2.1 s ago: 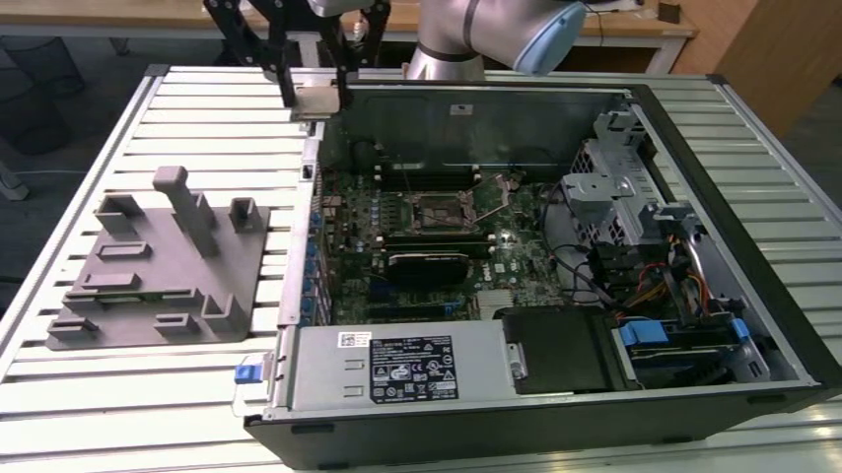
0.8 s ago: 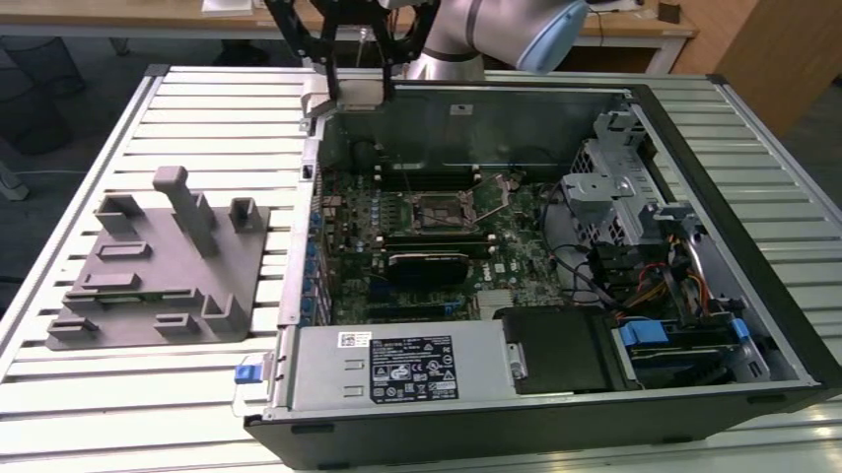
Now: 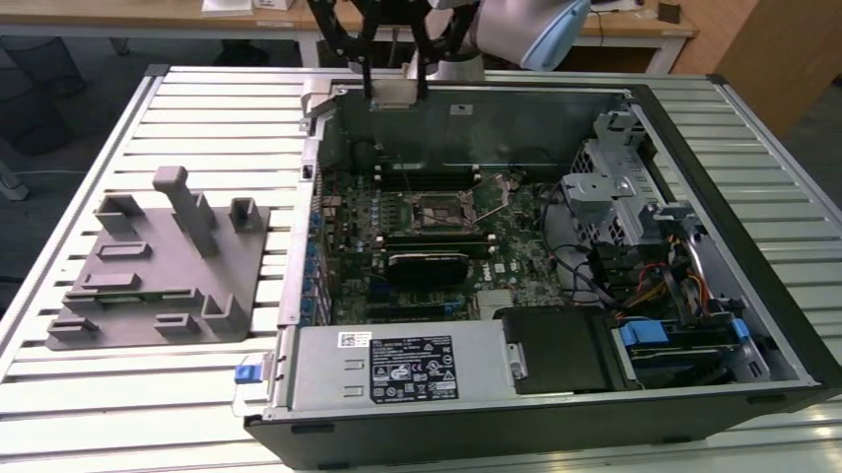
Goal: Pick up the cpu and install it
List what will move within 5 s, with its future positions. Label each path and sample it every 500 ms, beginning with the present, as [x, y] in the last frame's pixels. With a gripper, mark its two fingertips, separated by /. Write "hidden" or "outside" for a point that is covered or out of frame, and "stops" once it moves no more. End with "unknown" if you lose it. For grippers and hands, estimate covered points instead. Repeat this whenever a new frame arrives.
silver CPU chip: [393, 93] [414, 92] [427, 92] stops
gripper: [417, 108]/[374, 108] [436, 107]/[393, 107] [448, 107]/[406, 107] [448, 107]/[406, 107] [449, 108]/[406, 107] stops

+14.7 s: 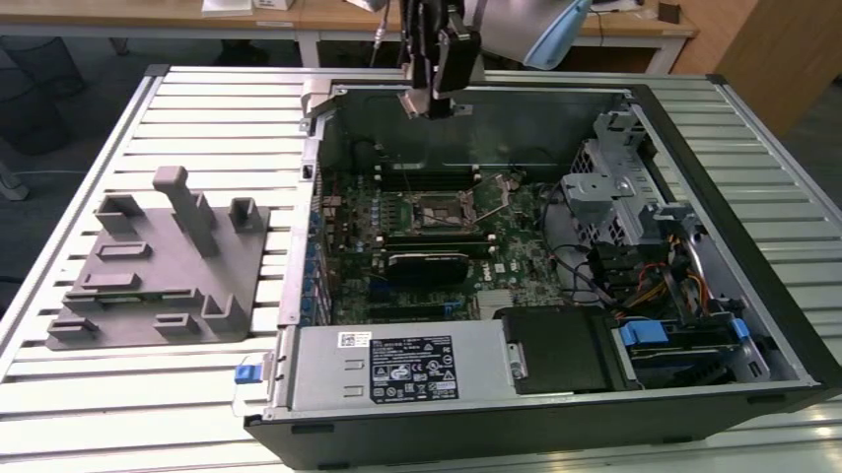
silver CPU chip: [426, 101] [426, 102] [426, 102] [426, 102] [426, 102] [431, 107] [436, 111] [438, 116] [438, 120] stops
gripper: [435, 129]/[422, 104] [434, 130]/[423, 104] [433, 130]/[423, 104] [433, 129]/[423, 104] [433, 131]/[425, 106] [441, 134]/[433, 109] [443, 138]/[436, 113] [443, 142]/[435, 117] [442, 148]/[435, 123] stops

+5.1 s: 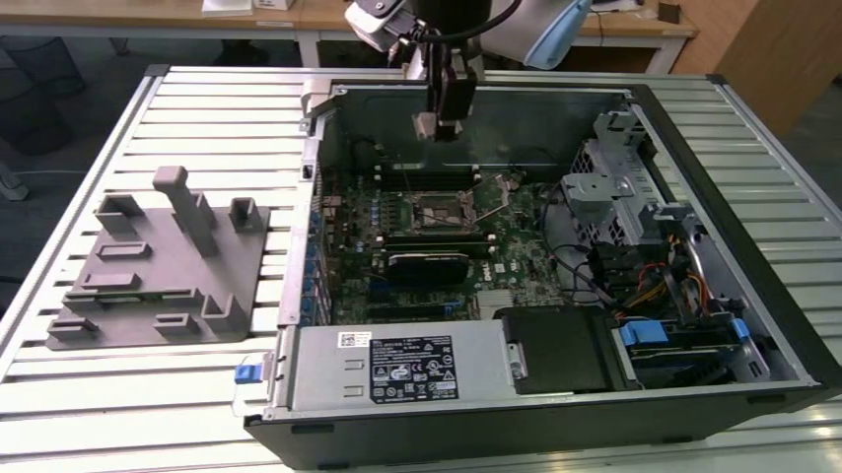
silver CPU chip: [437, 125] [437, 126] [437, 128] [437, 130] [437, 133] [438, 136] [438, 138] [438, 140] [438, 141] stops
gripper: [441, 150]/[434, 125] [441, 152]/[434, 127] [441, 153]/[434, 129] [441, 155]/[434, 130] [441, 157]/[434, 132] [440, 160]/[433, 135] [442, 163]/[435, 138] [441, 164]/[436, 140] stops

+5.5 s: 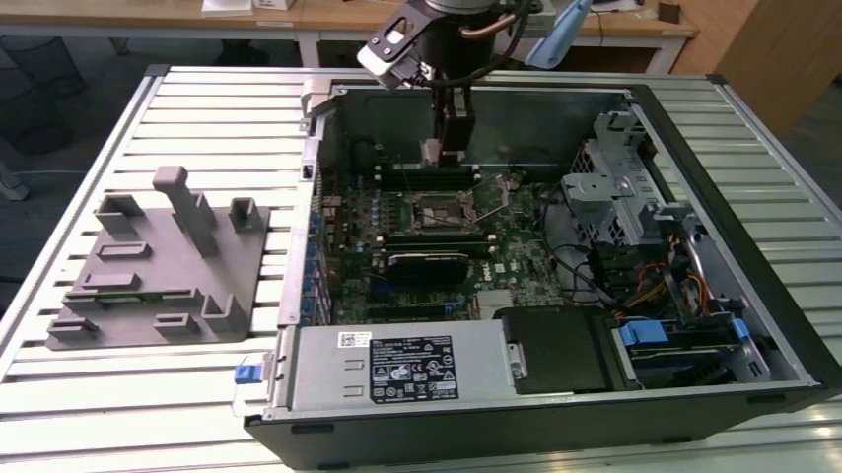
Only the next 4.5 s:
silver CPU chip: [442, 151] [443, 155] [443, 159] [444, 163] [445, 167] [444, 170] [444, 173] stops
gripper: [445, 175]/[441, 151] [446, 180]/[442, 156] [447, 183]/[442, 159] [448, 185]/[443, 161] [448, 190]/[443, 166] [447, 194]/[443, 170] [447, 197]/[442, 173] stops

